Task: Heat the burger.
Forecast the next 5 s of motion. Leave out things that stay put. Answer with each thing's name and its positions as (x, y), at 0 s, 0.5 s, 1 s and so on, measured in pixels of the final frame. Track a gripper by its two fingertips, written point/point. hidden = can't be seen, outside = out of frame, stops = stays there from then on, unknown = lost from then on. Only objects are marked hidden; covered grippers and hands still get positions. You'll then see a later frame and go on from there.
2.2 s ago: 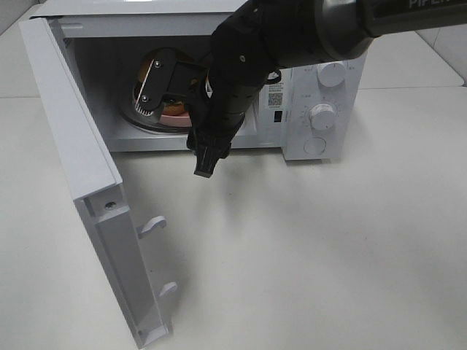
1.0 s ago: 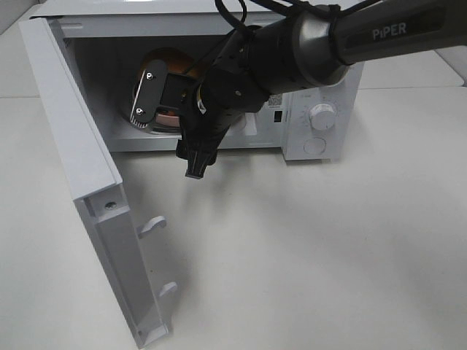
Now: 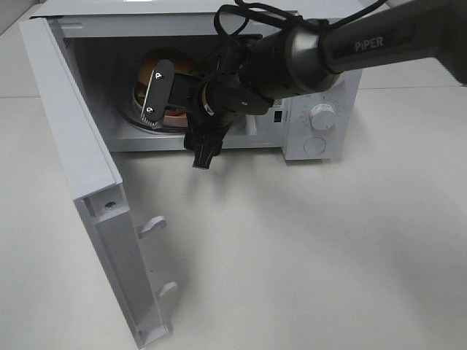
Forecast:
burger: (169, 82) (169, 82) (172, 83) (174, 83) (175, 82) (176, 82) (175, 87) (181, 93) (210, 118) (258, 137) (311, 146)
pink plate: (185, 100) (185, 100) (188, 102) (189, 102) (188, 101) (188, 100) (185, 101) (187, 105) (219, 123) (269, 143) (324, 155)
right gripper: (204, 86)/(197, 130) (206, 88)/(198, 131) (207, 103)/(204, 120) (210, 106)/(208, 116) (212, 106)/(211, 116) (215, 106)/(215, 115) (223, 110)/(223, 118) (237, 117)/(239, 126) (274, 138)/(276, 148) (325, 158)/(328, 168) outside

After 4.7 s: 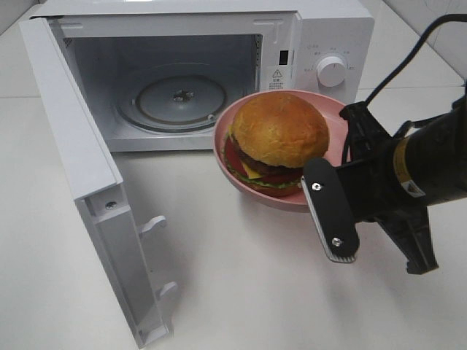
burger: (277, 144) (334, 147) (392, 151) (426, 155) (426, 160) (427, 165) stops
pink plate: (289, 150) (347, 158) (405, 166) (440, 175) (441, 185) (442, 195) (443, 201) stops
right gripper: (346, 166)/(349, 176) outside outside outside outside outside (433, 186)/(426, 201) (436, 174)/(440, 179) (439, 162)/(453, 156) (454, 156)/(466, 147) outside

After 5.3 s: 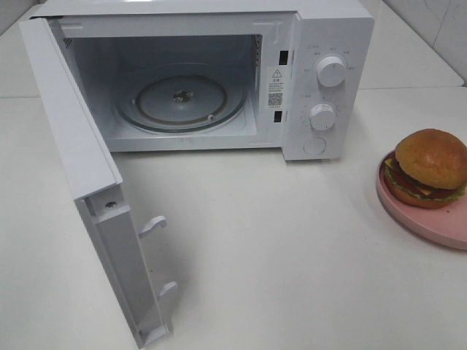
white microwave door: (91, 175) (91, 175) (91, 175) (91, 175) (96, 172) (104, 169) (144, 145) (166, 110) (170, 97) (170, 95) (170, 92)
left gripper: outside outside outside outside outside (74, 152)/(75, 157) (115, 139)/(116, 143) (159, 113)/(162, 117) (191, 90)/(195, 94) (216, 81)/(220, 85) (233, 93)/(237, 97)

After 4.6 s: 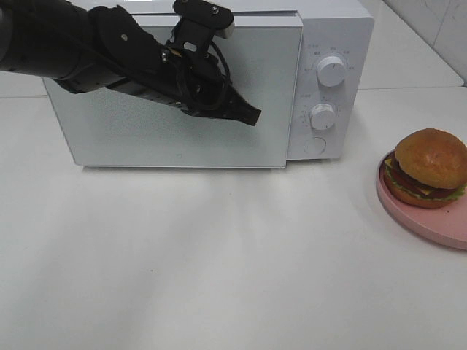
left gripper: (220, 82)/(224, 85) (236, 96)/(240, 100) (242, 122)/(247, 125) (222, 125)/(227, 128) (147, 155)/(152, 154) (62, 128)/(67, 126) (0, 109)/(5, 105) outside outside outside outside

